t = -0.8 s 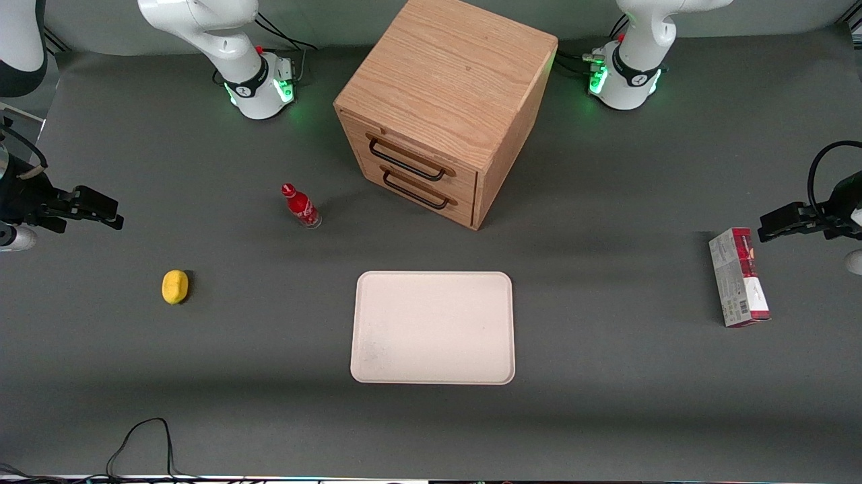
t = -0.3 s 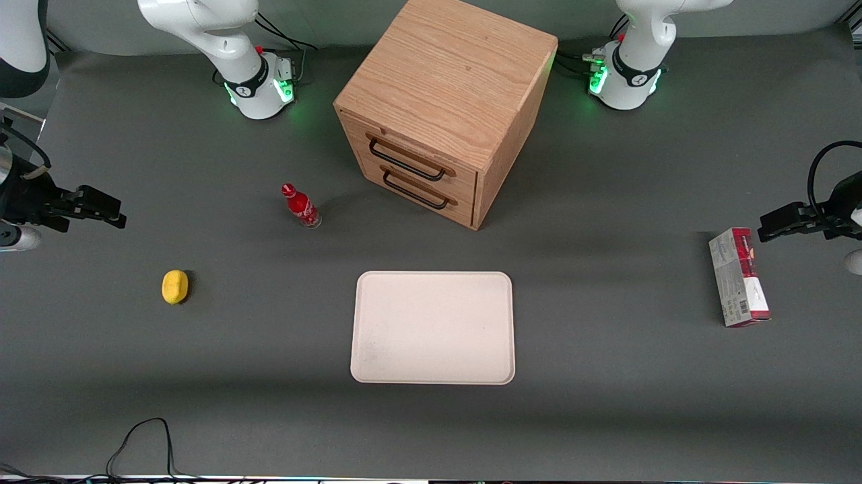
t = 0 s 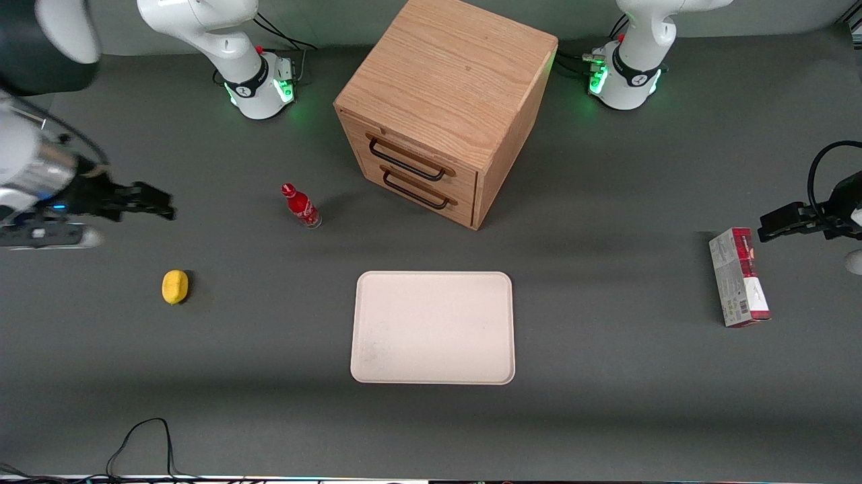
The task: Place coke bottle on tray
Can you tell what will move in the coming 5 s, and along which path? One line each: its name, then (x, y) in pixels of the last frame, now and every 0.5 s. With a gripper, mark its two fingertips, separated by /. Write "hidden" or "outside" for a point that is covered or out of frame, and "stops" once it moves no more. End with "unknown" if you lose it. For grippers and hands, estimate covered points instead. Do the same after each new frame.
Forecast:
red coke bottle: (300, 206) (300, 206) (300, 206) (300, 206) (300, 206) (300, 206) (300, 206) (300, 206) (299, 206) (271, 189) (251, 179)
gripper: (121, 217)/(170, 216) (228, 184)/(275, 179) (244, 170)/(288, 164) (249, 173)/(291, 167) (267, 190)/(304, 185) (273, 196)/(310, 192) (273, 198)/(303, 195) (282, 198)/(297, 196) (282, 196)/(295, 195) (248, 174)/(264, 172) (221, 156)/(240, 154)

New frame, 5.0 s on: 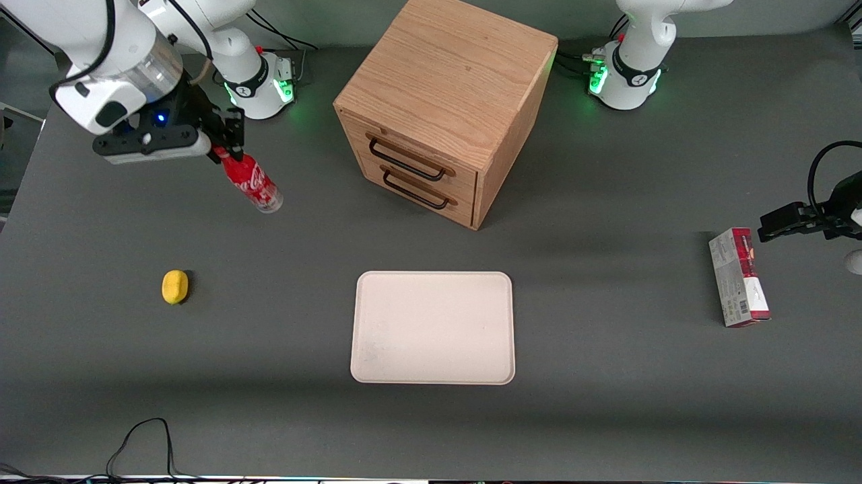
red coke bottle: (249, 179) (311, 252) (356, 294) (367, 333) (370, 342) stops
gripper: (222, 159)/(241, 157) (287, 235)/(305, 232) (332, 277)/(349, 274) (348, 323)/(363, 320) (356, 332)/(370, 330) (346, 337)/(375, 333) (321, 313)/(368, 305) (257, 233)/(314, 227) (143, 214)/(198, 213) (103, 211)/(153, 209) (91, 217)/(140, 217)

